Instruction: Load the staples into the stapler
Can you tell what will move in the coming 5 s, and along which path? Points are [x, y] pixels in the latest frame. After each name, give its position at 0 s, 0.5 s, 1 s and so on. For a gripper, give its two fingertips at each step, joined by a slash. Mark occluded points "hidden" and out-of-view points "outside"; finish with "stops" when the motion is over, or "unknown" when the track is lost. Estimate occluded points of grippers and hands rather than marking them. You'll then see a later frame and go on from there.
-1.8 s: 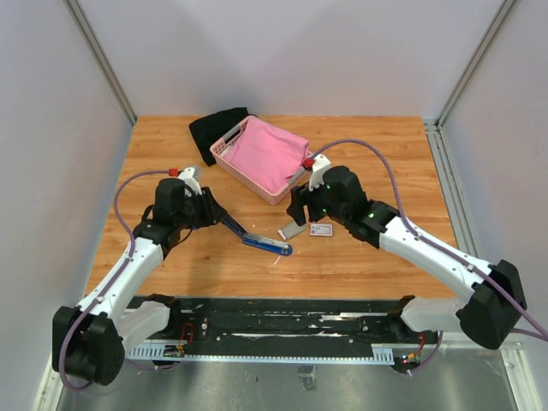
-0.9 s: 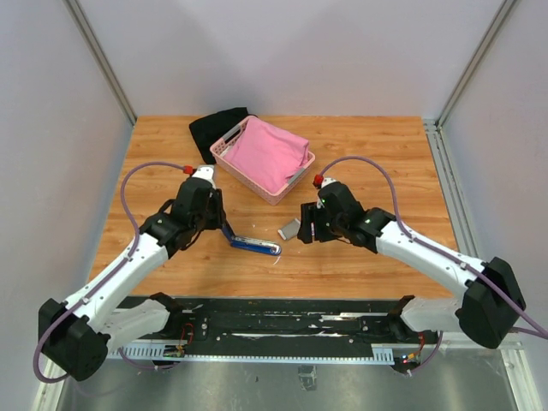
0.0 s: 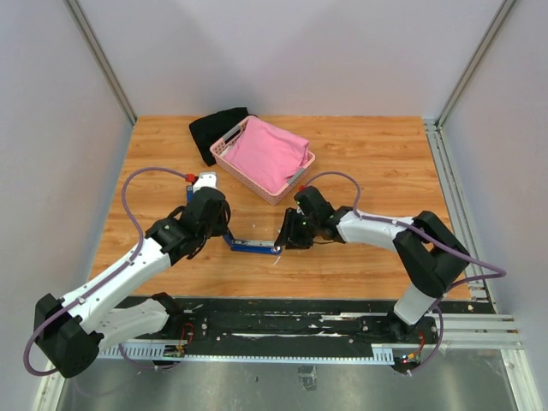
blue stapler with black top: [247, 241] [247, 241] [252, 244] [255, 245] [253, 245] [251, 244] [252, 245] [262, 247] [274, 248] stops
small grey staple tray: hidden hidden hidden hidden hidden [291, 229] [291, 229] [295, 228] [301, 225] stops
robot's left gripper: [215, 220]/[225, 219] [215, 220]/[225, 219] [228, 221]/[238, 222] [241, 223]/[254, 226] [255, 231]/[278, 235] [243, 216]/[266, 229] [240, 228]/[257, 250] [261, 240]/[265, 246] [268, 239]/[278, 252] [256, 246]/[267, 260] [260, 255]/[264, 259]
robot's right gripper: [276, 245]/[285, 247] [274, 243]/[277, 244] [274, 243]/[277, 244] [274, 243]/[277, 244] [272, 239]/[275, 240] [277, 229]/[289, 229] [299, 217]/[314, 217] [301, 220]/[315, 220] [311, 220]/[324, 221] [316, 216]/[329, 218] [316, 216]/[332, 219]

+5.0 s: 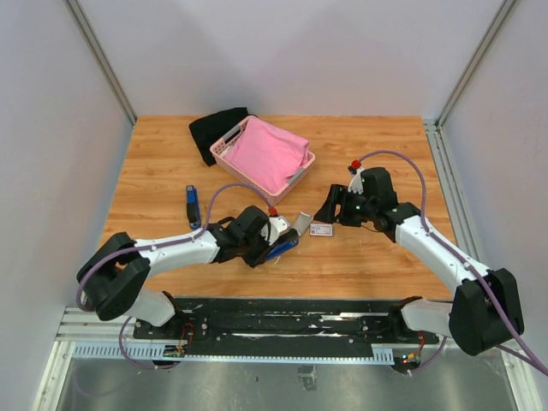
blue stapler with black top: [277, 247] [289, 231] [282, 245] [288, 251] [294, 255] [295, 256] [294, 258] [296, 258] [297, 259] [299, 259] [302, 262]
robot's left gripper: [260, 254]/[264, 259] [275, 232]/[280, 238] [272, 240]/[277, 246] [271, 254]/[275, 260] [276, 262]/[280, 268] [277, 260]/[286, 272] [278, 265]/[282, 270] [283, 261]/[287, 266] [286, 258]/[291, 263] [285, 262]/[289, 267] [285, 264]/[292, 275]
robot's right gripper: [315, 217]/[332, 219] [313, 220]/[329, 226] [315, 225]/[331, 234] [317, 231]/[332, 240] [318, 233]/[334, 241] [319, 233]/[335, 241] [320, 237]/[337, 246] [317, 237]/[333, 248] [315, 237]/[329, 251] [317, 239]/[330, 255] [322, 239]/[337, 255]

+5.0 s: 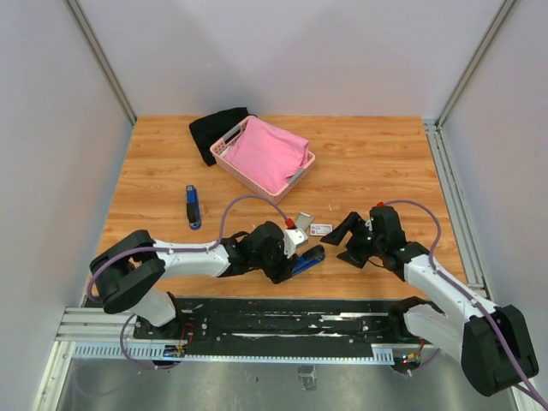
blue stapler with black top: [302, 262] [302, 263] [305, 264] [307, 261] [309, 259] [311, 259] [312, 259] [312, 256] [313, 251] [314, 250] [304, 247]
robot's left gripper: [285, 265]/[292, 276] [295, 262]/[304, 275] [300, 264]/[304, 270] [302, 261]/[306, 266] [304, 260]/[308, 265] [306, 258]/[310, 263] [310, 254]/[321, 270] [310, 254]/[321, 271] [303, 261]/[311, 271] [304, 264]/[309, 272] [304, 267]/[309, 275]
robot's right gripper: [323, 239]/[338, 255] [324, 239]/[341, 253] [326, 241]/[343, 255] [323, 237]/[337, 254] [320, 234]/[331, 252] [320, 236]/[325, 245] [320, 237]/[326, 246] [319, 235]/[325, 243] [315, 227]/[321, 234] [313, 228]/[321, 236] [312, 232]/[318, 238]

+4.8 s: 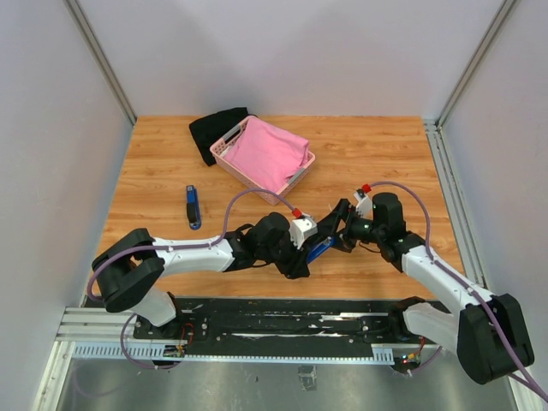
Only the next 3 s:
blue stapler with black top: [314, 251] [283, 239] [252, 227] [230, 213] stops
robot's left gripper: [304, 266]/[310, 274] [304, 267]/[309, 274] [273, 252]/[281, 257] [227, 229]/[237, 227] [222, 221]/[242, 218] [219, 192]/[243, 191] [153, 176]/[178, 163]
robot's right gripper: [310, 230]/[320, 241] [312, 231]/[319, 238] [333, 204]/[348, 213] [343, 205]/[362, 214] [347, 208]/[368, 217] [356, 206]/[379, 212] [385, 191]/[416, 195]

